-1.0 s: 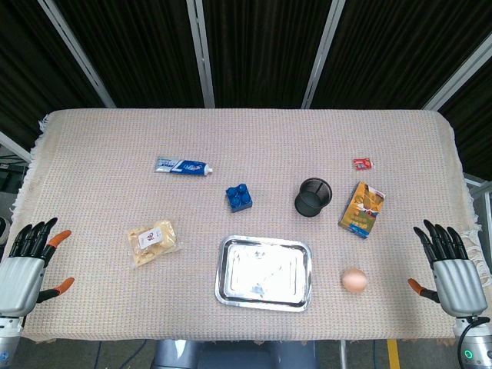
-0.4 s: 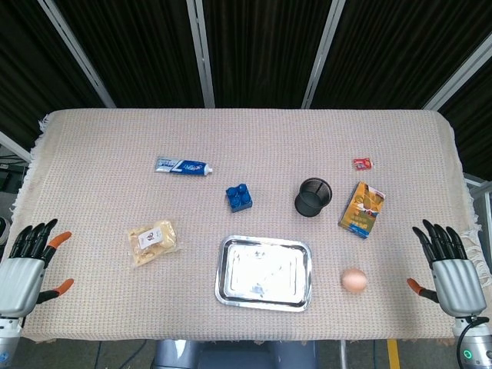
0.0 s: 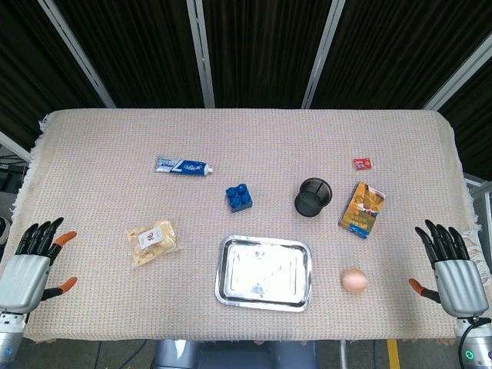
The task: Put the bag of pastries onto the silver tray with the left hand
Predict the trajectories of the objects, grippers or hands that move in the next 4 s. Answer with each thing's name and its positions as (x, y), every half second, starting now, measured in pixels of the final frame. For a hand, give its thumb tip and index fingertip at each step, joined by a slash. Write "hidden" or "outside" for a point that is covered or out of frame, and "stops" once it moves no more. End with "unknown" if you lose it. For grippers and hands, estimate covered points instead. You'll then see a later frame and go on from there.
clear bag of pastries: (153, 242) (153, 242) (153, 242) (161, 241) (183, 241) (219, 246) (260, 267) (268, 282) (268, 282)
left robot hand: (76, 278)/(75, 233) (98, 274)/(105, 220) (126, 263)/(141, 214) (151, 260)/(166, 218) (175, 254)/(189, 228) (210, 260)/(226, 232) (250, 277)/(269, 245) (229, 274)/(248, 224) (162, 258)/(171, 209)

